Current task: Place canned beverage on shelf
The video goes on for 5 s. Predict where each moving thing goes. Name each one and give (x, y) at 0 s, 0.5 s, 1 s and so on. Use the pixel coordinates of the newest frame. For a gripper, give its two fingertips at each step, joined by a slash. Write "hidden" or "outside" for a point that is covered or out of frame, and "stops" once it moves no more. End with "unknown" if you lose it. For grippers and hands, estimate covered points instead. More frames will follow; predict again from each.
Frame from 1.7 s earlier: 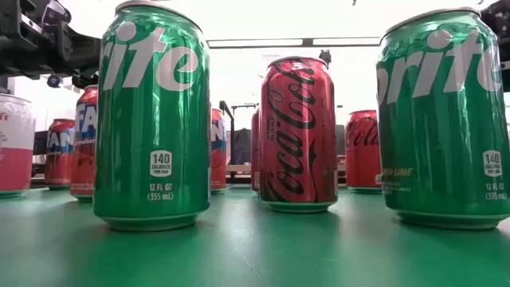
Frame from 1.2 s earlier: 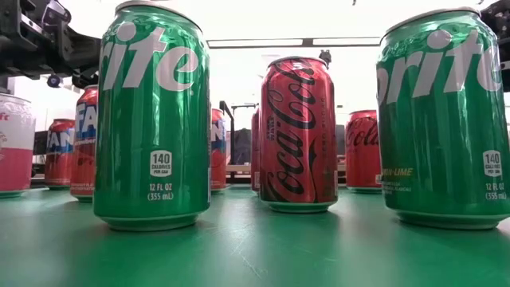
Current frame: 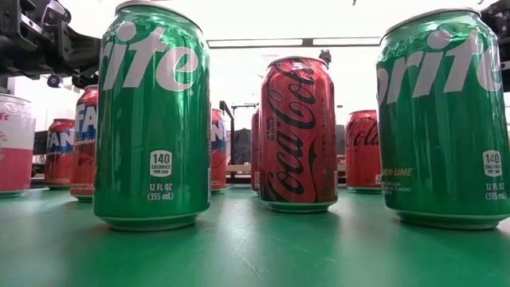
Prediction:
robot's left gripper: (122, 49)/(122, 49) (122, 49)/(122, 49) (119, 25)/(119, 25) outside outside (150, 27)/(150, 27) (149, 37)/(149, 37) (158, 28)/(158, 28) (158, 20)/(158, 20) (163, 8)/(163, 8) (165, 0)/(165, 0)
robot's right gripper: (398, 95)/(398, 95) (398, 95)/(398, 95) (384, 67)/(384, 67) (349, 26)/(349, 26) (330, 20)/(330, 20) (329, 30)/(329, 30) (313, 36)/(313, 36) (301, 39)/(301, 39) (310, 52)/(310, 52) (378, 67)/(378, 67) (377, 63)/(381, 65)

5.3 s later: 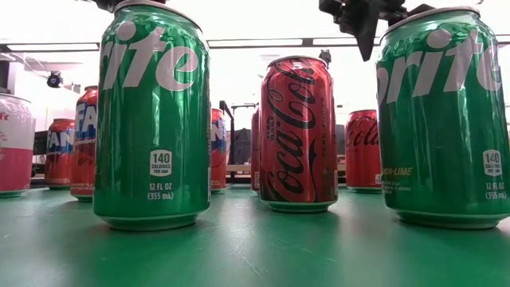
red Coca-Cola can: (367, 151) (367, 151) (367, 151) (367, 151) (367, 151) (350, 130) (324, 99) hidden hidden hidden hidden
robot's right gripper: (367, 59)/(391, 66) (345, 67)/(382, 76) (342, 92)/(378, 96) (346, 114)/(379, 114) (352, 127)/(381, 125) (339, 102)/(365, 105) (304, 70)/(327, 79) (305, 91)/(323, 95) (308, 101)/(316, 104) (309, 104)/(314, 107) (304, 108)/(310, 110)

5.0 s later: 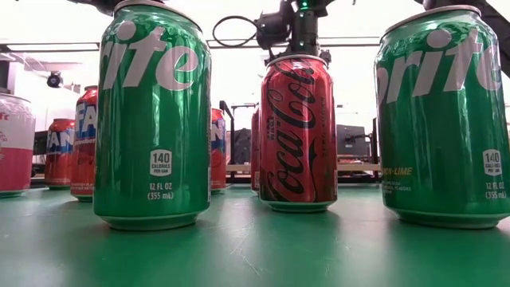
robot's left gripper: (164, 8)/(164, 8) (164, 9)/(164, 9) (164, 9)/(164, 9) (164, 9)/(164, 9) (164, 9)/(164, 9) (164, 9)/(164, 9) (164, 9)/(164, 9) (162, 17)/(162, 17) (156, 43)/(156, 43) (164, 18)/(164, 18) (160, 12)/(160, 12)
robot's right gripper: (304, 108)/(310, 110) (308, 116)/(313, 117) (303, 116)/(310, 117) (301, 117)/(311, 118) (299, 117)/(309, 118) (299, 116)/(309, 117) (289, 101)/(302, 104) (285, 67)/(295, 75) (311, 76)/(315, 78) (331, 92)/(332, 92) (326, 121)/(327, 121)

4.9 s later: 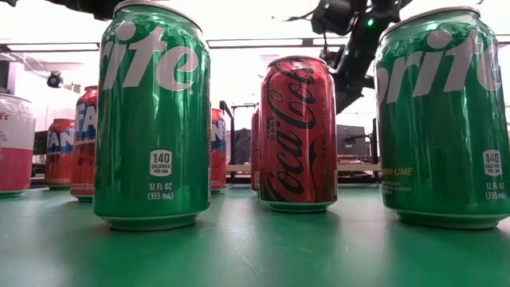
robot's right gripper: (330, 117)/(330, 117) (320, 122)/(321, 122) (305, 118)/(305, 118) (299, 118)/(299, 118) (297, 89)/(297, 90) (298, 117)/(298, 117) (292, 116)/(292, 117) (294, 123)/(294, 123) (290, 125)/(290, 125) (286, 129)/(286, 129) (285, 126)/(285, 126)

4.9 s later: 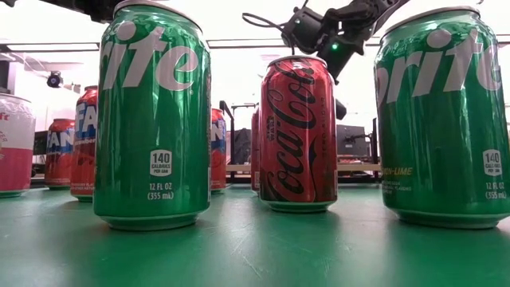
robot's right gripper: (286, 127)/(286, 127) (286, 126)/(286, 127) (289, 127)/(289, 127) (283, 127)/(283, 127) (287, 135)/(288, 135) (277, 129)/(277, 129) (273, 125)/(273, 125) (267, 129)/(267, 129) (262, 122)/(262, 122) (257, 114)/(257, 114) (255, 112)/(255, 113)

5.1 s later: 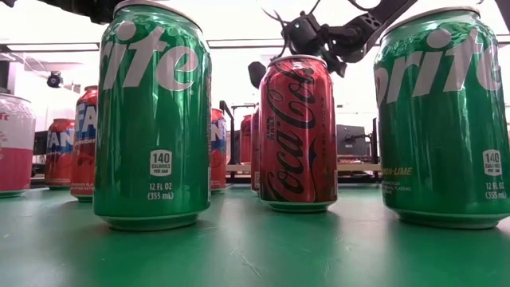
robot's right gripper: (256, 113)/(256, 114) (261, 116)/(261, 116) (259, 119)/(259, 119) (257, 129)/(257, 129) (259, 130)/(259, 130) (271, 138)/(271, 138) (266, 133)/(266, 133) (265, 135)/(265, 135) (258, 129)/(259, 129) (270, 139)/(270, 139) (263, 128)/(264, 129)

